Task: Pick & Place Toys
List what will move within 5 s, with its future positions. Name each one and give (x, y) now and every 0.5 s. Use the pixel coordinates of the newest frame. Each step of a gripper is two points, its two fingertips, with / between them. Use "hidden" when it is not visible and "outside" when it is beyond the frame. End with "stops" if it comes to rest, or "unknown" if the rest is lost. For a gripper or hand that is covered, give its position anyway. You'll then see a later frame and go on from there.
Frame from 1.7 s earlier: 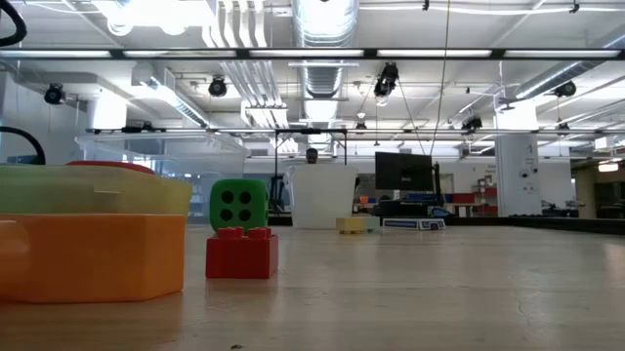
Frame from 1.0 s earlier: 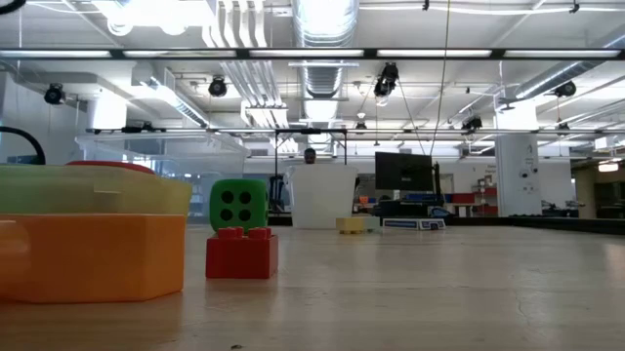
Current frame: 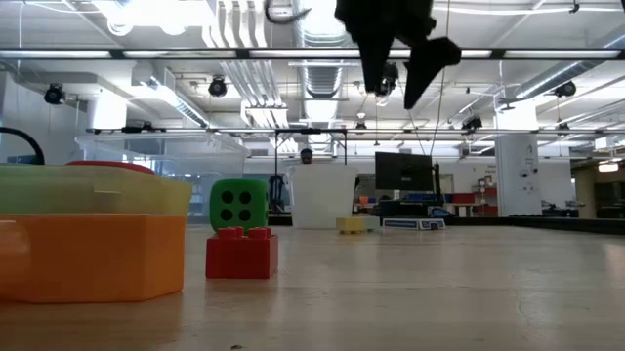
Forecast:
robot's right gripper: (371, 91)/(407, 107) (402, 149)/(425, 155) (410, 185)/(433, 191) (409, 198)/(434, 202) (398, 202)/(424, 207) (402, 210)/(428, 214) (398, 208)/(424, 213) (404, 210)/(431, 212) (400, 210)/(425, 213) (403, 224)/(428, 224) (405, 224)/(432, 223)

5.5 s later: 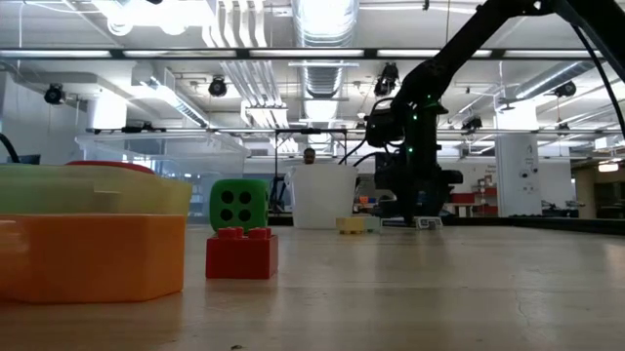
small blue and white cardboard box: (411, 222) (413, 223) (413, 222) (418, 217) (428, 207) (433, 170) (439, 112) (429, 64) (405, 40) (381, 21) (376, 14)
white plastic cup: (322, 196) (324, 196) (327, 196) (329, 196) (334, 196) stops
robot's left gripper: outside outside outside outside outside outside outside (335, 24)/outside (362, 25)/outside (364, 3)/outside outside
robot's right gripper: (410, 225)/(432, 223) (415, 238)/(440, 235) (416, 237)/(436, 235) (422, 225)/(440, 222) (435, 215)/(451, 213) (435, 187)/(451, 190) (448, 104)/(456, 121) (443, 66)/(448, 94) (412, 7)/(414, 46) (386, 5)/(388, 42) outside/(387, 36)

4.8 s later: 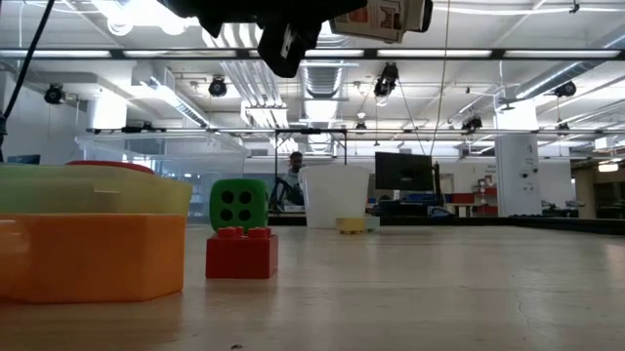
small blue and white cardboard box: (376, 15) (376, 12) hidden hidden hidden hidden hidden hidden hidden (196, 81) (184, 103)
robot's left gripper: outside outside outside outside outside outside outside outside (238, 11)/(239, 5) (194, 75)/(197, 70) (182, 97)/(185, 92)
robot's right gripper: (387, 0)/(388, 38) outside/(392, 39) outside/(390, 24) outside outside outside outside outside outside stops

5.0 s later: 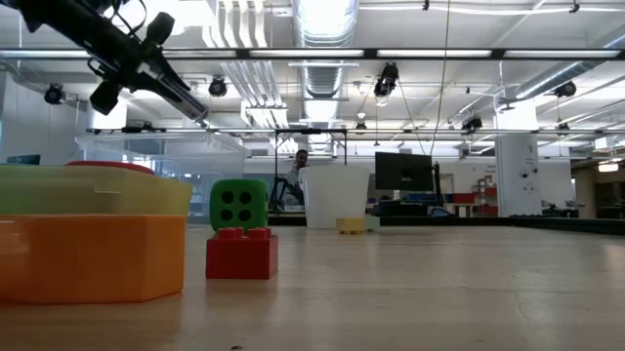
small blue and white cardboard box: (184, 103) (174, 105) (164, 106) (163, 125) (162, 144) (160, 161) (152, 173) hidden hidden hidden (164, 216)
robot's left gripper: (182, 97)/(185, 92) (177, 89)/(181, 85) (165, 112)/(170, 111) (153, 134)/(159, 134) (146, 142)/(151, 143) (149, 155)/(154, 156) (137, 161)/(141, 162) (129, 179)/(134, 180) (126, 190)/(131, 191) (127, 190)/(132, 192) (117, 188)/(143, 196)

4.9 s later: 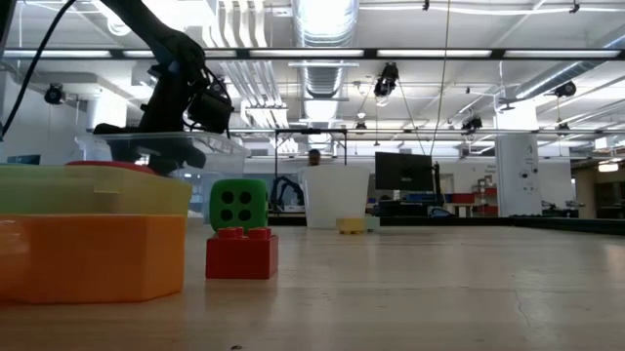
robot's left gripper: (119, 189)/(142, 196) (128, 180)/(157, 185) (150, 158)/(179, 159) (153, 139)/(182, 137) (194, 140)/(212, 133) (192, 88)/(192, 87) (174, 28)/(175, 27) outside outside outside outside
robot's right gripper: outside outside outside outside outside outside (399, 40)/(399, 40) (369, 82)/(369, 82) (356, 117)/(364, 122) (340, 164)/(363, 172) (332, 200)/(358, 205)

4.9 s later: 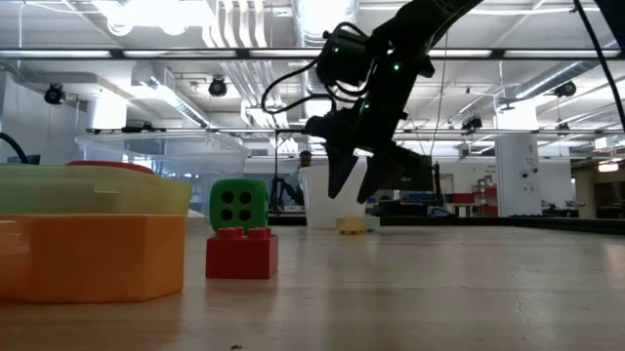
yellow toy brick: (350, 225) (350, 225) (353, 225) (356, 225) (358, 165) (359, 64) (360, 3) hidden hidden hidden (344, 0)
robot's left gripper: outside outside outside outside outside outside outside outside (304, 5)/outside outside outside
robot's right gripper: (332, 196)/(358, 201) (339, 221)/(366, 223) (337, 225)/(364, 226) (347, 236)/(360, 236) (341, 201)/(353, 204) (343, 41)/(347, 59) outside/(353, 6) outside/(352, 7) outside outside outside/(334, 3)

